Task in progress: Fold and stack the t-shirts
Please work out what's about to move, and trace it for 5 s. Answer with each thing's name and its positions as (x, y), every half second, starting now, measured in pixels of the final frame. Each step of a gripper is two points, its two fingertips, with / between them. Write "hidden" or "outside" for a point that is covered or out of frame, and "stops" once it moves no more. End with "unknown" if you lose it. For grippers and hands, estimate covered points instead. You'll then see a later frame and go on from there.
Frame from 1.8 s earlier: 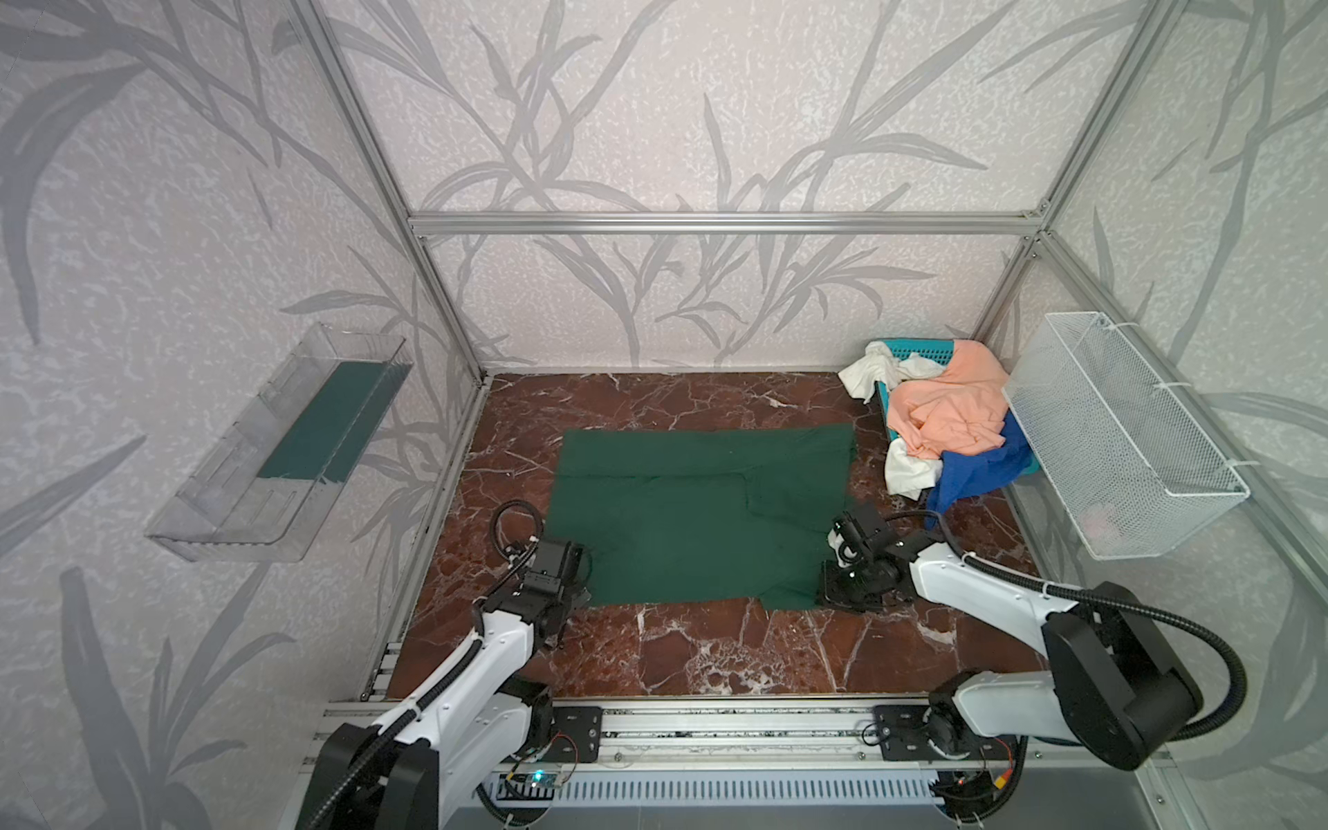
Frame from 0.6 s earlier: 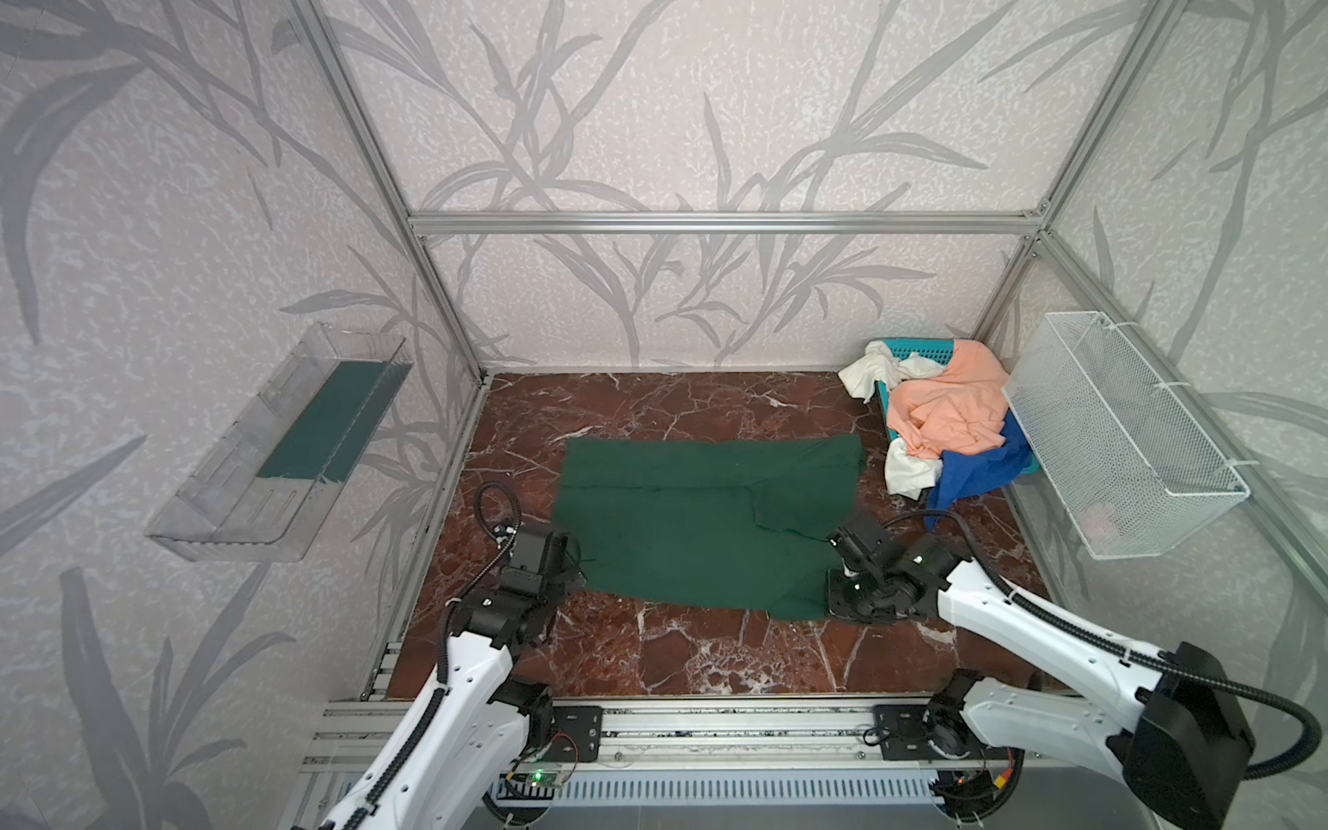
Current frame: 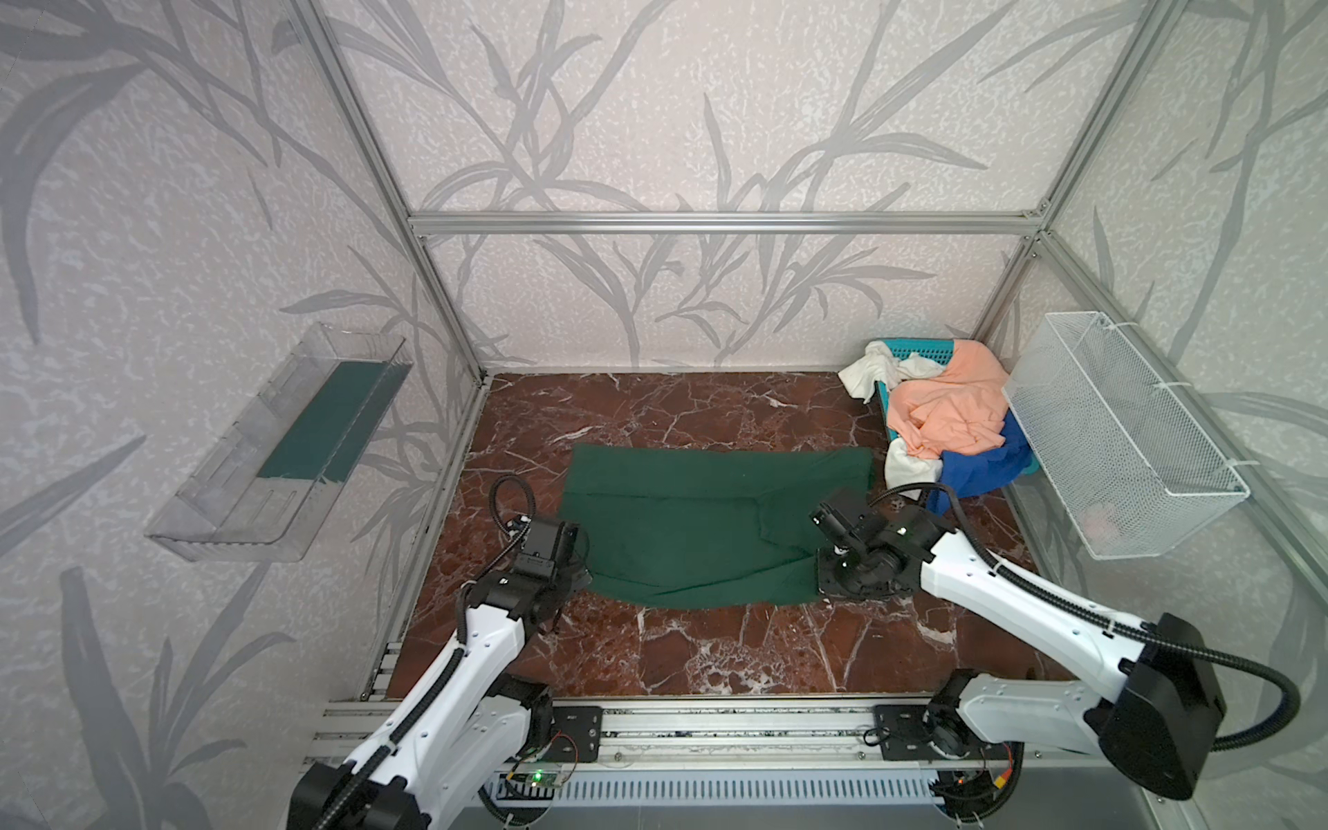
left gripper: (573, 579)/(581, 581) (573, 548)/(581, 550) (574, 534)/(583, 537) (571, 518)/(587, 520) (626, 520)/(642, 510) (669, 539)/(682, 518) (682, 569)/(693, 545) (685, 580)/(695, 557) (688, 576)/(697, 559) (695, 564)/(701, 556) (693, 558)/(699, 549)
right gripper: (822, 589)/(822, 581) (820, 556)/(822, 548) (815, 543)/(817, 534) (808, 532)/(814, 518) (836, 553)/(841, 536) (852, 565)/(856, 548) (847, 561)/(851, 549) (844, 554)/(848, 546) stops

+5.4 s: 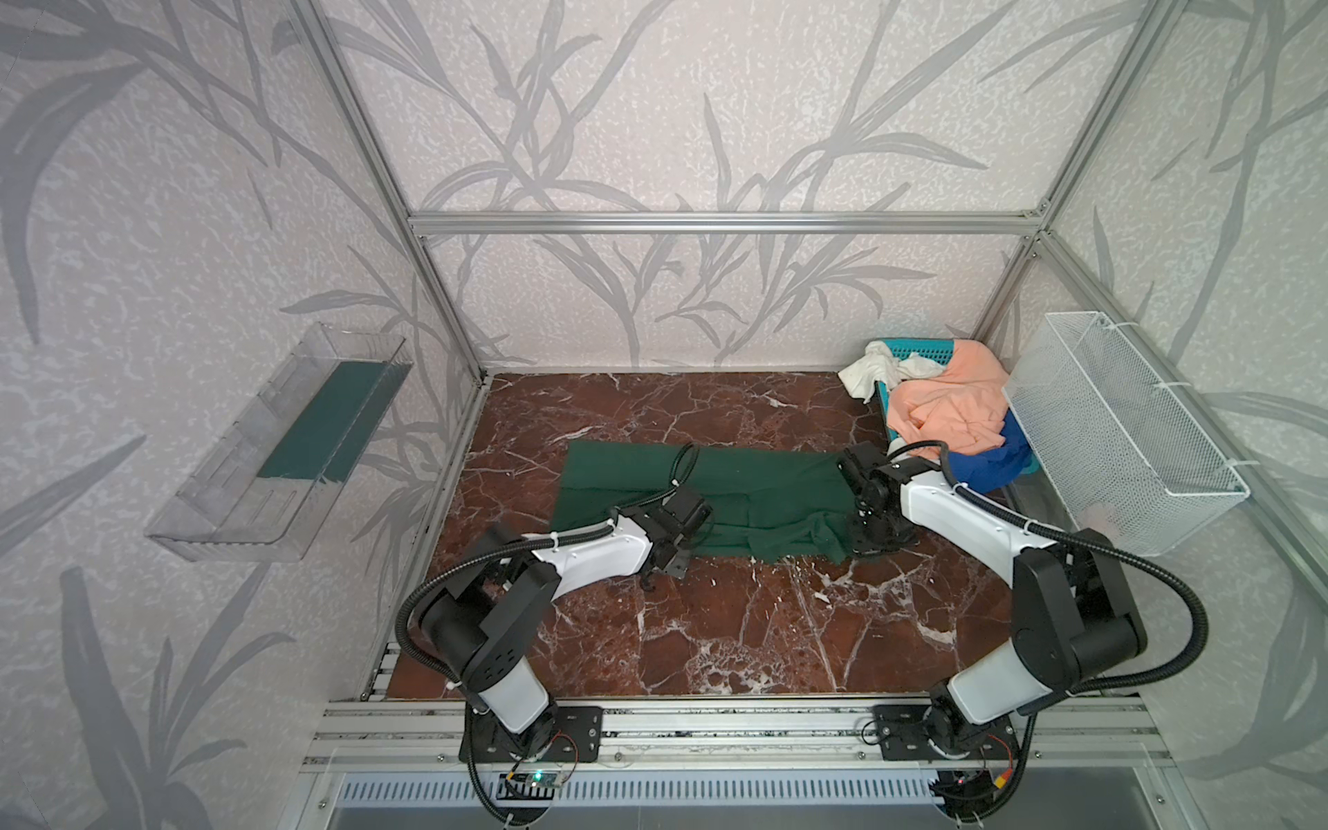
left gripper: (685, 556)/(691, 548) (683, 556)/(689, 548) (676, 562)/(683, 554) (664, 566)/(672, 556) (676, 585)/(687, 566) (683, 587)/(693, 566) (684, 576)/(694, 559) (692, 563)/(700, 551) (702, 558)/(710, 547) (733, 555)/(741, 544) (759, 550)/(768, 539)
right gripper: (855, 548)/(859, 539) (857, 542)/(861, 533) (867, 552)/(871, 544) (859, 558)/(863, 546) (803, 593)/(807, 575) (795, 579)/(799, 569) (802, 563)/(806, 554) (793, 529)/(797, 520) (798, 516)/(802, 507) (789, 497)/(794, 485) (801, 471)/(809, 446)

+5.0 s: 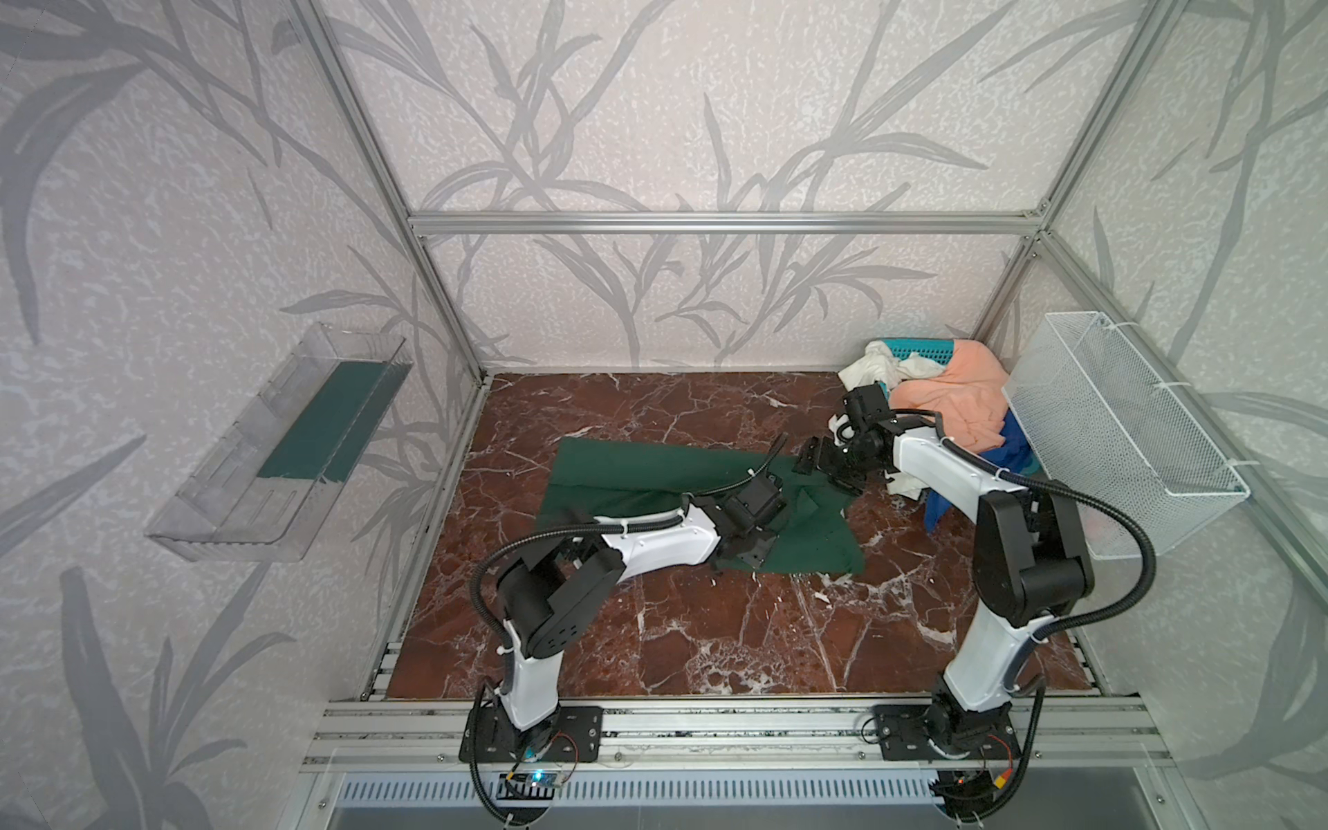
left gripper: (759, 550)/(768, 539) (774, 539)/(783, 529) (783, 527)/(791, 517) (766, 505)/(774, 497) (748, 483)/(757, 477) (738, 513)/(754, 501) (754, 526)/(771, 514) (764, 527)/(781, 515) (773, 524)/(789, 513) (784, 513)/(799, 502) (787, 487)/(803, 480)
right gripper: (801, 471)/(809, 446) (824, 518)/(836, 496) (844, 557)/(857, 537) (849, 559)/(857, 545) stops

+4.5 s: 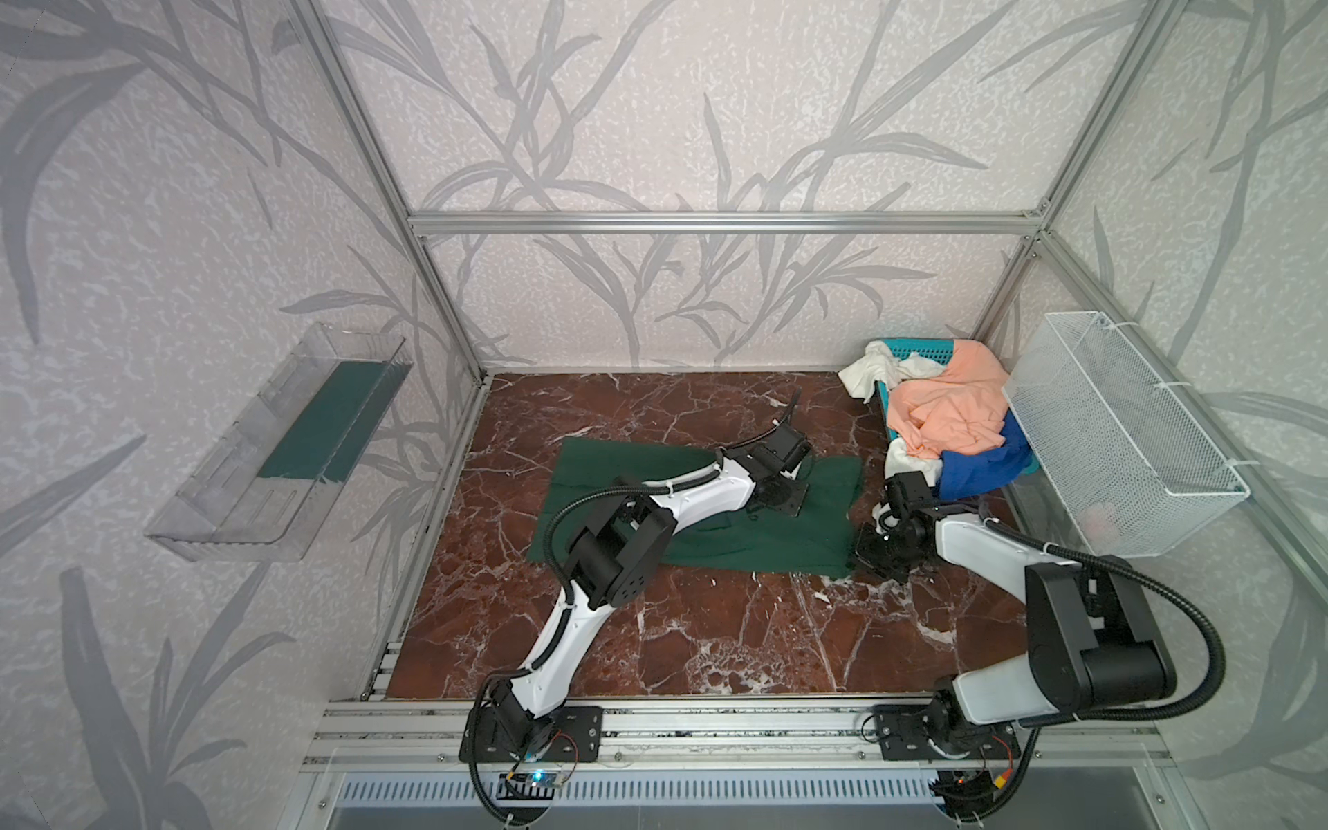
left gripper: (784, 513)/(799, 502) (787, 487)/(803, 480) (746, 487)/(763, 481) (674, 504)/(693, 498) (626, 517)/(648, 511) (615, 523)/(638, 517) (616, 521)/(630, 517) (636, 521)/(646, 517) (668, 575)/(676, 565) stops
right gripper: (853, 560)/(857, 550) (853, 560)/(857, 550) (837, 551)/(842, 536) (811, 536)/(816, 514) (792, 525)/(797, 499) (784, 520)/(789, 497) (783, 512)/(787, 502) (765, 479)/(769, 471) (738, 440)/(743, 432) (748, 432)/(750, 412) (796, 457)/(800, 436)

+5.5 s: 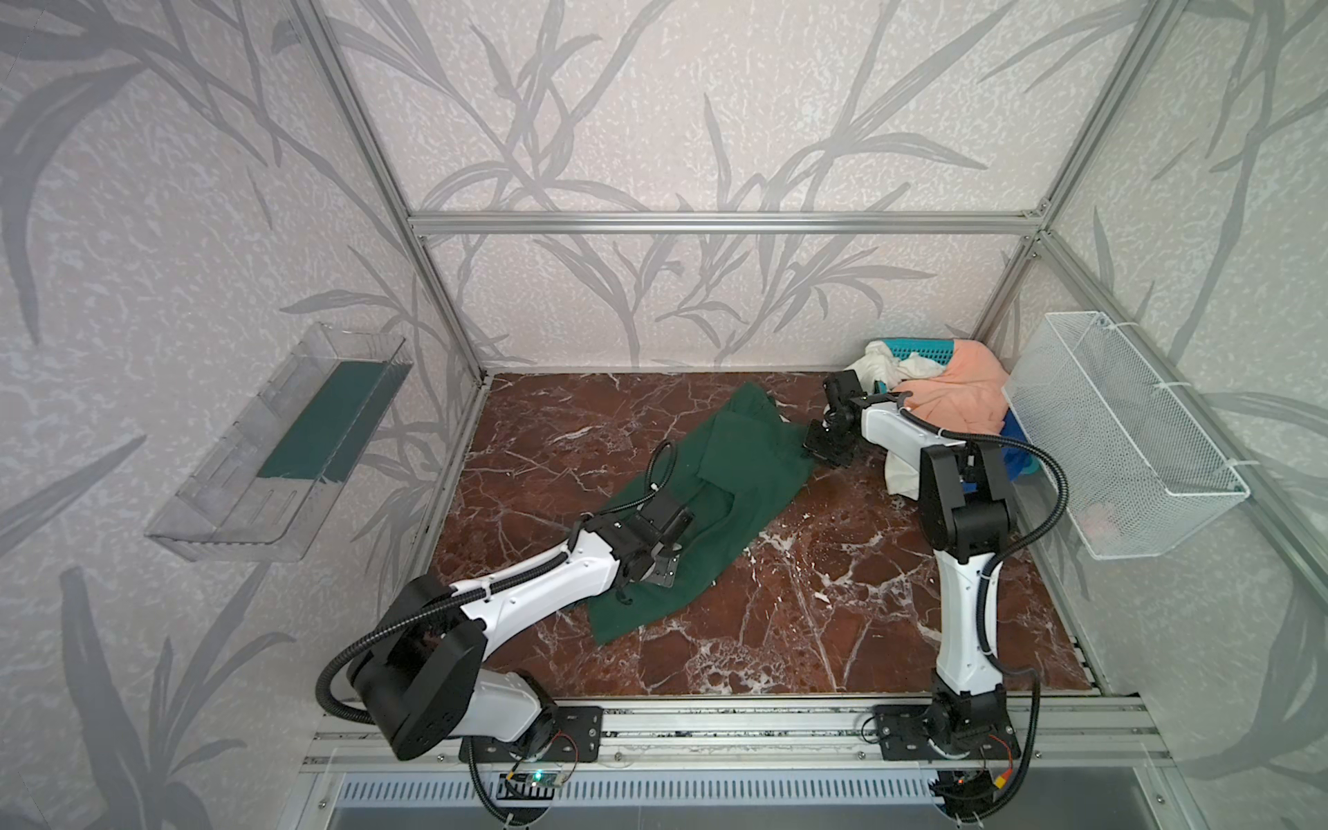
dark green t-shirt: (695, 515) (687, 506) (685, 506) (687, 506) (706, 504) (722, 500) (722, 500) (720, 500) (721, 501) (730, 512) (742, 525)
left gripper: (662, 581)/(674, 566) (670, 596)/(683, 583) (687, 614)/(703, 596) (693, 602)/(703, 591) (737, 577)/(745, 567) (762, 560)/(773, 546) (712, 575)/(728, 552) (648, 617)/(660, 597) (653, 621)/(659, 610) (660, 636)/(665, 627) (663, 654)/(669, 646)
right gripper: (803, 448)/(807, 438) (778, 405)/(786, 386) (801, 436)/(816, 415) (830, 513)/(855, 490) (859, 570)/(887, 553) (854, 608)/(875, 588) (816, 616)/(830, 592) (792, 604)/(800, 583) (787, 611)/(792, 600) (802, 633)/(805, 625) (820, 654)/(822, 645)

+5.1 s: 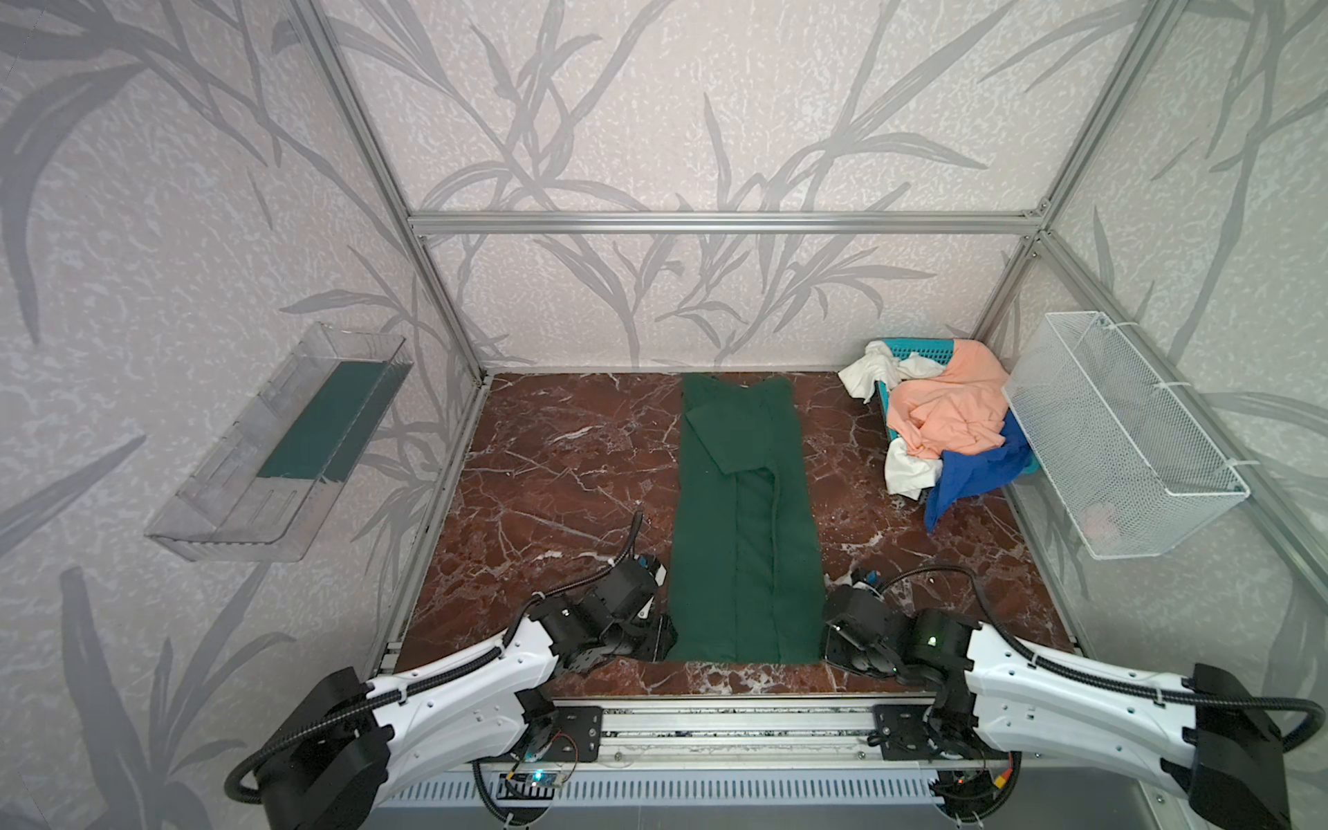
dark green t-shirt: (745, 527) (745, 527) (745, 516) (745, 496) (745, 477) (744, 471) stops
left gripper: (664, 658)/(670, 649) (666, 661)/(672, 652) (671, 631)/(677, 623) (679, 580)/(684, 572) (687, 529)/(691, 521) (687, 503)/(691, 495) (687, 477)/(691, 469) (687, 486)/(689, 461) (685, 546)/(685, 523) stops
right gripper: (824, 658)/(826, 649) (818, 656)/(820, 648) (816, 627)/(818, 619) (817, 580)/(819, 572) (818, 533)/(820, 525) (811, 504)/(813, 496) (805, 475)/(807, 467) (810, 468)/(816, 446) (815, 490)/(823, 470) (805, 530)/(815, 510) (803, 539)/(811, 523)

